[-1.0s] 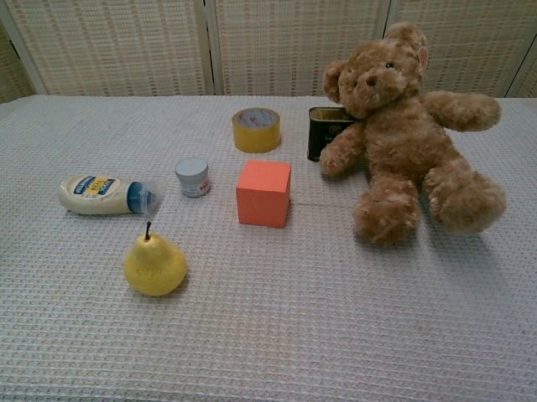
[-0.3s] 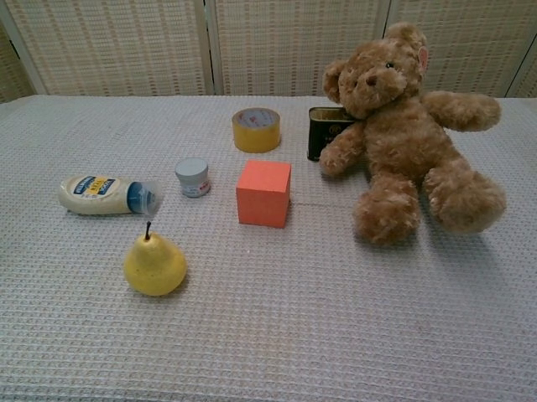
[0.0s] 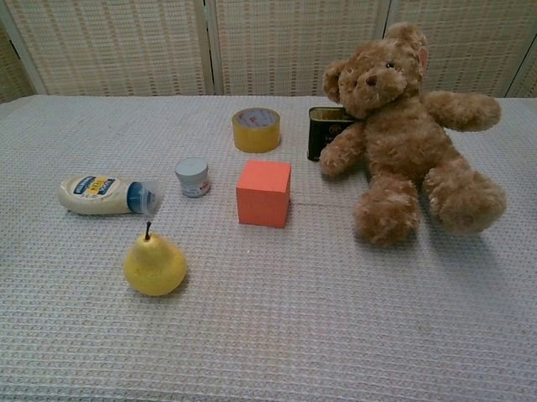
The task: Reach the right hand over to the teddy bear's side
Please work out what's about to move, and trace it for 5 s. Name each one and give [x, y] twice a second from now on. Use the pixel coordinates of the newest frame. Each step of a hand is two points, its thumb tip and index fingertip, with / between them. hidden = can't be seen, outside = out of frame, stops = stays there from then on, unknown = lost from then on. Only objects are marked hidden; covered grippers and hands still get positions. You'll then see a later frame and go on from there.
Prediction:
black five-fingered robot hand: outside [508, 127]/[503, 88] [487, 126]/[485, 96] [479, 128]/[478, 98] [474, 127]/[474, 97] [482, 119]/[485, 92] [486, 122]/[489, 95] [483, 123]/[487, 96] [490, 113]/[493, 86] [488, 115]/[492, 88] [483, 123]/[482, 84]

